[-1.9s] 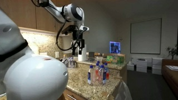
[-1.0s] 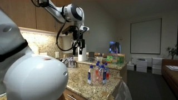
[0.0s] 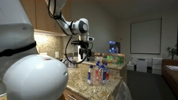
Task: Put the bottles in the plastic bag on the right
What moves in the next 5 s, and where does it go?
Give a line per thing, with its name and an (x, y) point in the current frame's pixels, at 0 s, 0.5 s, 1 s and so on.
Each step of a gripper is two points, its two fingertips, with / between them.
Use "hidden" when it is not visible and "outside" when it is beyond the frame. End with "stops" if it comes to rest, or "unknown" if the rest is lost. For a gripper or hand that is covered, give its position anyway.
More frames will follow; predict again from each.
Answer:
clear water bottle with blue cap: (92, 76) (92, 76) (92, 76) (92, 76) (92, 75) (91, 74) (103, 74) (119, 76) (124, 82) (121, 90) (120, 95)
gripper: (88, 61)/(82, 59) (91, 63)/(85, 61) (93, 66)/(88, 64) (93, 68)/(89, 67) (93, 69)/(91, 68) (93, 67)/(90, 67) (103, 64)/(101, 64) (120, 66)/(119, 65) (125, 73)/(124, 72) (122, 83)/(121, 82) (120, 86)/(120, 84)

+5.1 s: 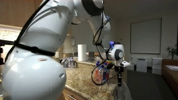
clear water bottle with blue cap: (102, 76) (102, 76) (102, 76) (102, 76) (102, 76) (102, 76) (102, 76) (102, 76) (102, 75) (105, 74) (113, 76)
gripper: (120, 86)/(120, 84) (120, 89)/(120, 87) (121, 78)/(121, 75) (110, 57)/(109, 54) (100, 57)/(97, 55) (100, 64)/(97, 62) (103, 67)/(100, 65) (104, 69)/(102, 66) (103, 70)/(101, 68) (105, 67)/(104, 66) (116, 66)/(115, 65)

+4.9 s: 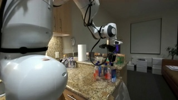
clear water bottle with blue cap: (112, 74) (116, 82) (121, 89) (125, 96) (124, 97) (123, 98) (123, 98) (125, 95) (123, 92) (119, 94) (118, 98)
gripper: (112, 66)/(111, 65) (124, 70)/(123, 70) (128, 80)/(127, 79) (123, 88)/(123, 86) (120, 85)/(120, 83) (119, 89)/(120, 87) (122, 90)/(123, 89) (126, 87)/(128, 86) (126, 85)/(129, 84) (122, 87)/(125, 87) (122, 95)/(125, 96)

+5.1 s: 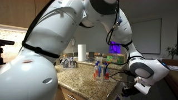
clear water bottle with blue cap: (118, 99) (123, 99) hidden hidden hidden hidden hidden hidden hidden hidden hidden
gripper: (122, 96)/(126, 96) (124, 96)/(128, 96) (122, 86)/(128, 85) (112, 61)/(115, 59) (102, 52)/(102, 50) (108, 57)/(106, 56) (108, 59)/(106, 57) (107, 61)/(105, 60) (107, 64)/(105, 63) (107, 66)/(106, 65) (107, 66)/(107, 65)

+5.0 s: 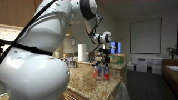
water bottle with red flower label: (107, 72) (114, 72) (127, 76) (127, 87) (124, 94) (122, 98) (123, 99) hidden hidden hidden hidden
gripper: (107, 66)/(107, 65) (115, 64)/(114, 64) (129, 68)/(129, 68) (131, 82)/(133, 81) (129, 88)/(131, 87) (126, 92)/(128, 92) (126, 92)/(128, 92) (122, 79)/(125, 78) (112, 59)/(113, 58) (99, 56)/(99, 55) (98, 61)/(96, 61)

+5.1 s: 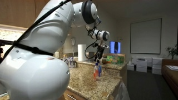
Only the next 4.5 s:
water bottle with red flower label: (97, 72) (97, 72) (97, 73) (97, 73) (97, 73) (98, 73) (102, 72) (122, 72) (132, 82) (127, 91)
gripper: (97, 62)/(95, 61) (96, 65)/(94, 65) (96, 66)/(95, 66) (97, 65)/(95, 64) (98, 65)/(95, 64) (97, 66)/(96, 65) (100, 65)/(99, 65) (120, 63)/(120, 62) (131, 73)/(131, 72) (129, 82)/(130, 82)

